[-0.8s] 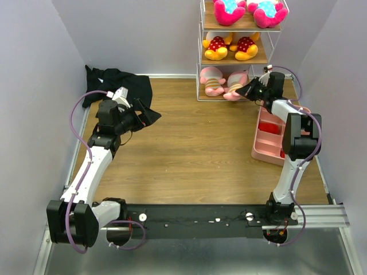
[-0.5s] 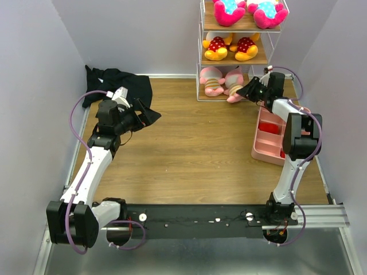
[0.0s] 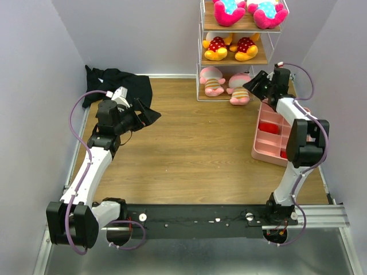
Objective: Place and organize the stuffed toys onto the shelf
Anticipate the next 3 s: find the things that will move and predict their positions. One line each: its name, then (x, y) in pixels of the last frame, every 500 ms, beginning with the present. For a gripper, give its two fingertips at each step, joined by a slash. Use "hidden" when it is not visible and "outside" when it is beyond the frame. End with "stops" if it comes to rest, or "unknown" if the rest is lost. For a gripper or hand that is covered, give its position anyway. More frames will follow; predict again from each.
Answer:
pink striped plush toy: (240, 88) (242, 88) (242, 88) (241, 81) stops
robot's left gripper: (147, 119)/(160, 114) (147, 119)/(160, 114) (147, 119)/(160, 113) (147, 118)/(160, 113) (147, 118)/(160, 113) (149, 115)/(161, 112) (159, 114)/(170, 115)
robot's right gripper: (244, 86)/(251, 91) (246, 100)/(246, 100) (242, 108)/(242, 108) (242, 96)/(242, 96) (244, 102)/(244, 102) (237, 111)/(248, 114) (241, 123)/(254, 124)

